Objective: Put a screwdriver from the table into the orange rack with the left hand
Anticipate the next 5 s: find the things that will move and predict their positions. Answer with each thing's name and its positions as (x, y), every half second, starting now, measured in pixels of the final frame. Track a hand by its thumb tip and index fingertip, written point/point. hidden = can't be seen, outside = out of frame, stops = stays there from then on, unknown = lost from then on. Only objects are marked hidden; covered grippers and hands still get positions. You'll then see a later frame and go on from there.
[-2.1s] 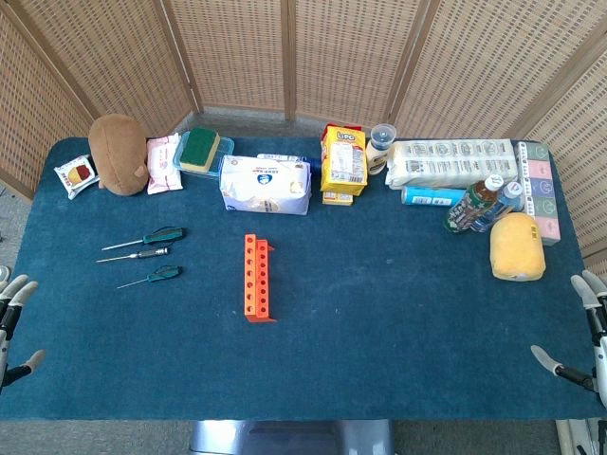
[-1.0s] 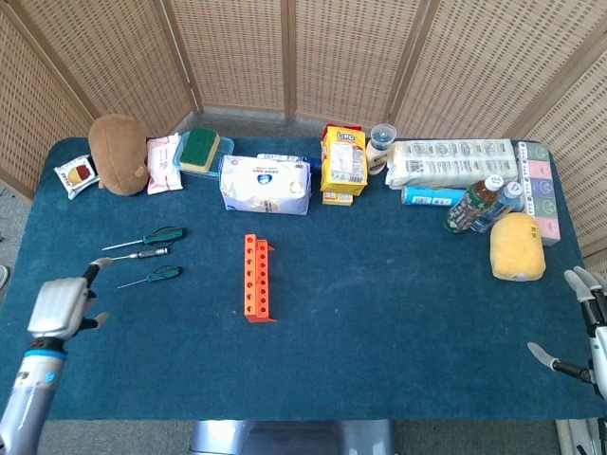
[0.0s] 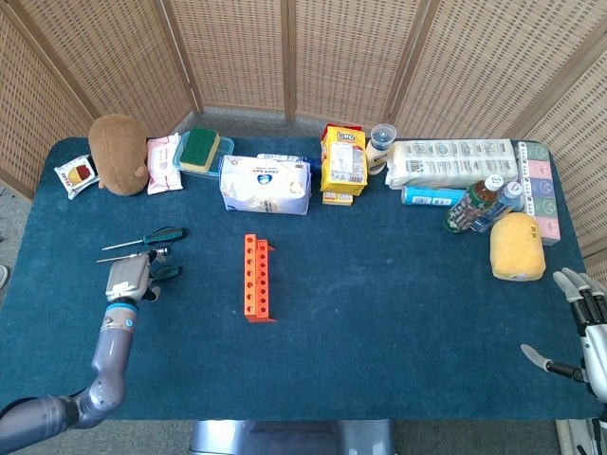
small green-handled screwdriver: (157, 275) (157, 275) (157, 275) (156, 276) (156, 276) (155, 273) (153, 270) (160, 281) (172, 299) (207, 301) (228, 303)
left robot hand: (158, 288)/(165, 259) (171, 284)/(176, 263) (167, 283)/(173, 264) (166, 283)/(172, 267) (167, 284)/(173, 268) (164, 280)/(172, 264) (159, 278)/(169, 260) (163, 290)/(173, 271) (170, 308)/(180, 287) (204, 309)/(214, 289) (225, 311)/(236, 291)
right robot hand: (521, 345)/(554, 273) (524, 344)/(559, 272) (526, 344)/(561, 272) (528, 343)/(564, 271) (529, 343)/(566, 271) (530, 344)/(567, 271) (527, 344)/(563, 271) (521, 345)/(555, 273) (519, 344)/(552, 273) (521, 344)/(555, 272) (526, 343)/(560, 272)

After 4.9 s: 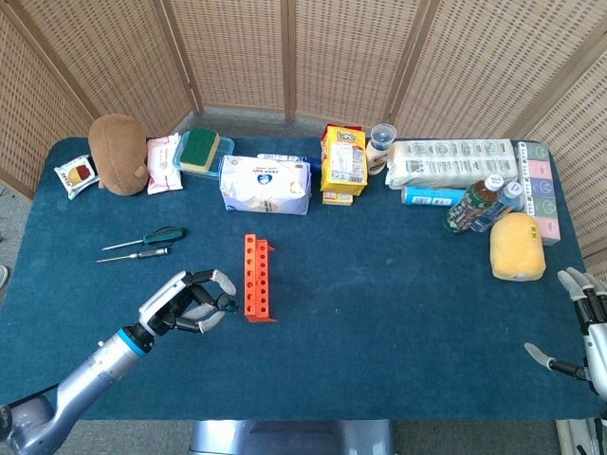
small green-handled screwdriver: (227, 303) (233, 301) (237, 299) (240, 299) (242, 298) (244, 298) (245, 298) (247, 300) stops
left robot hand: (224, 312)/(234, 292) (231, 309)/(241, 289) (235, 306)/(244, 287) (238, 306)/(247, 287) (240, 304)/(249, 286) (243, 304)/(252, 287) (243, 305)/(253, 288) (245, 307)/(254, 290) (246, 309)/(255, 292) stops
right robot hand: (525, 343)/(559, 272) (530, 342)/(566, 271) (531, 342)/(567, 271) (532, 343)/(568, 271) (532, 343)/(569, 272) (533, 343)/(570, 272) stops

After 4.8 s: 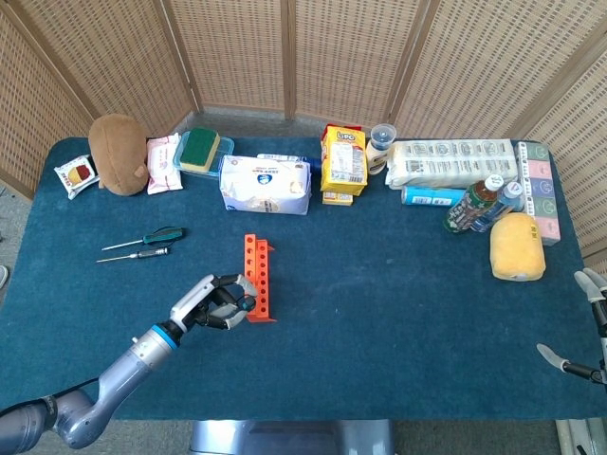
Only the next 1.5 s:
left robot hand: (246, 311)/(256, 295) (246, 315)/(257, 285) (234, 316)/(243, 274) (170, 316)/(176, 257)

